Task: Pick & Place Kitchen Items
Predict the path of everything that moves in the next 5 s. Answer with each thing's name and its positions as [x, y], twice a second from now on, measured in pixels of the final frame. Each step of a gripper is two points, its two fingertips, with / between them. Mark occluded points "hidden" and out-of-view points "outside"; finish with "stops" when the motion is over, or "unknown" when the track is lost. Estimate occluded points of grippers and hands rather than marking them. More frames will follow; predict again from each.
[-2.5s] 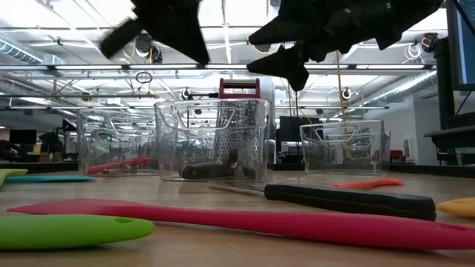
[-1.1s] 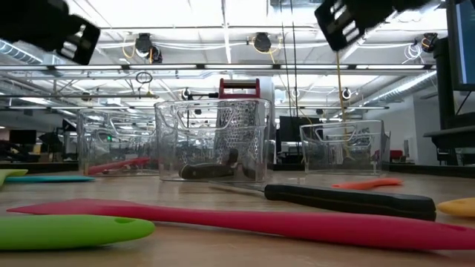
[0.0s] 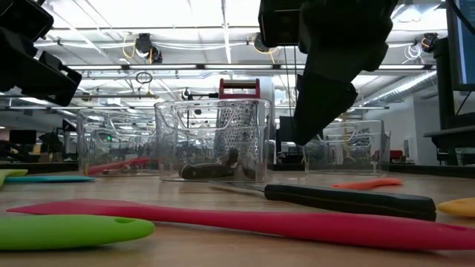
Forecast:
long black-handled knife: [334, 197] [312, 196] [291, 195] [267, 194] [294, 191] [304, 190] [304, 190] [303, 190] [295, 173] [286, 153] hidden
robot's right gripper: [297, 142]/[297, 158] [303, 206]/[309, 212] [296, 218]/[305, 217] [302, 241]/[310, 234] [305, 192]/[311, 192] [286, 180]/[292, 181] [294, 189]/[299, 188] [296, 226]/[301, 221] [298, 225]/[299, 222] [253, 136]/[254, 139] [228, 20]/[231, 27]

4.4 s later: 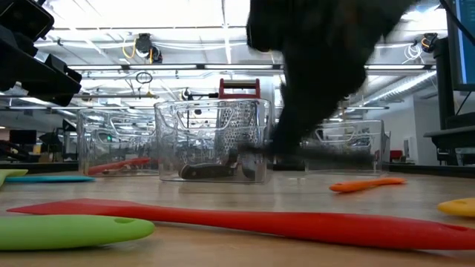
long black-handled knife: [286, 153] hidden [249, 60] [252, 70] [227, 98] [220, 113] [216, 122] [212, 127] [208, 129] [204, 139] [201, 154]
robot's left gripper: [80, 88]/[54, 77] [80, 88]/[54, 76] [80, 86]/[54, 76] [80, 87]/[54, 76] [80, 87]/[54, 76] [72, 88]/[43, 76] stops
robot's right gripper: [265, 167]/[266, 168] [226, 29]/[228, 36] [244, 52]/[248, 58] [254, 74]/[259, 79] [225, 87]/[230, 92] [219, 113]/[224, 117] [222, 116]/[229, 123] [222, 116]/[229, 123] [220, 114]/[227, 121] [219, 114]/[228, 121] [217, 111]/[234, 127]

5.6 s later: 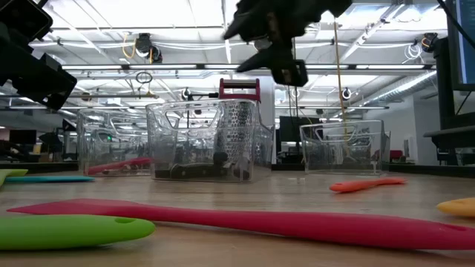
lime green peeler: [9, 175] [9, 175] [9, 175] [9, 175] [9, 175] [9, 175] [9, 175] [9, 175] [17, 156] [27, 133] [44, 105]
robot's left gripper: [72, 86]/[45, 70] [80, 86]/[63, 67] [92, 80]/[81, 61] [52, 122]/[63, 106] outside/[22, 137] outside/[21, 148] outside/[18, 155] outside/[8, 176] outside/[10, 197] [0, 184]/[5, 184] [43, 89]/[45, 89]
robot's right gripper: [226, 50]/[238, 79] [306, 78]/[305, 102] [363, 125]/[351, 137] [371, 94]/[356, 112] [374, 41]/[350, 58] [376, 40]/[351, 57] [376, 40]/[351, 57] [377, 40]/[351, 56] [376, 39]/[351, 56] [376, 39]/[350, 56] [371, 29]/[346, 47]

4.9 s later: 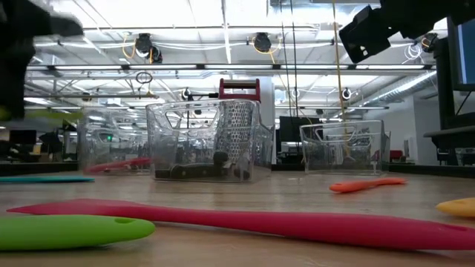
lime green peeler: [36, 114] [78, 68] [113, 37] [121, 68] [118, 104] [116, 137] [120, 155] [124, 163] stops
robot's left gripper: [17, 116]/[20, 116] [93, 32]/[95, 31] [117, 40]/[118, 39] [117, 71]/[119, 71] [113, 109]/[115, 110] [114, 140]/[116, 140] [115, 157]/[118, 157] [115, 154]/[130, 155] [135, 114]/[153, 110] [151, 78]/[161, 70] [133, 53]/[132, 39]
robot's right gripper: [371, 30]/[346, 48] [371, 29]/[346, 47] [371, 29]/[346, 47] [371, 29]/[347, 47] [372, 30]/[347, 48] [372, 30]/[347, 48] [371, 29]/[346, 46] [371, 28]/[346, 47] [371, 29]/[346, 47] [366, 19]/[343, 40] [365, 16]/[342, 37]

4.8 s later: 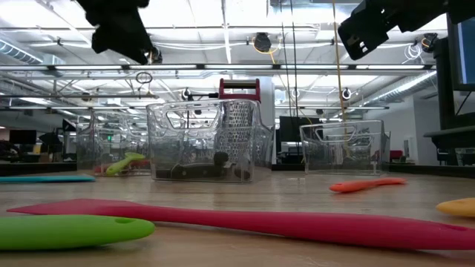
teal silicone spatula: [47, 179] [47, 179] [47, 179] [47, 179] [47, 179] [47, 179] [43, 178] [35, 175] [27, 173] [56, 91] [116, 31]
robot's left gripper: [149, 64]/[153, 53] [99, 50]/[92, 31] [58, 115]/[51, 107] [47, 147]/[45, 145] [67, 152]/[62, 149] [72, 170]/[71, 168] [70, 193]/[69, 199] [68, 195]/[68, 196] [54, 180]/[52, 178] [110, 88]/[109, 84] outside
robot's right gripper: [365, 16]/[342, 37] [364, 17]/[342, 37] [364, 17]/[342, 37] [363, 17]/[342, 37] [363, 17]/[342, 37] [363, 17]/[342, 37] [362, 17]/[341, 37] [361, 17]/[341, 37] [361, 15]/[341, 36] [361, 15]/[341, 35] outside/[335, 20]

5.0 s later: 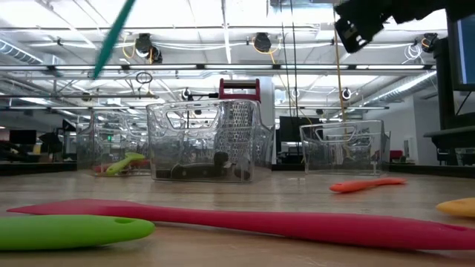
teal silicone spatula: [116, 31] [216, 11] [252, 16] [272, 27] [281, 33] [284, 36] [288, 38] [292, 36] [295, 33] [326, 55] [339, 91]
robot's left gripper: outside outside outside outside outside outside outside outside outside [226, 38]/[232, 30] [214, 63]/[218, 56]
robot's right gripper: outside/[335, 20] outside outside/[280, 1] [279, 3]/[277, 18] [272, 13]/[271, 28] [267, 22]/[269, 35] [261, 37]/[262, 41] [262, 37]/[262, 38] [272, 36]/[273, 37] [317, 65]/[317, 66] [330, 104]/[330, 104]

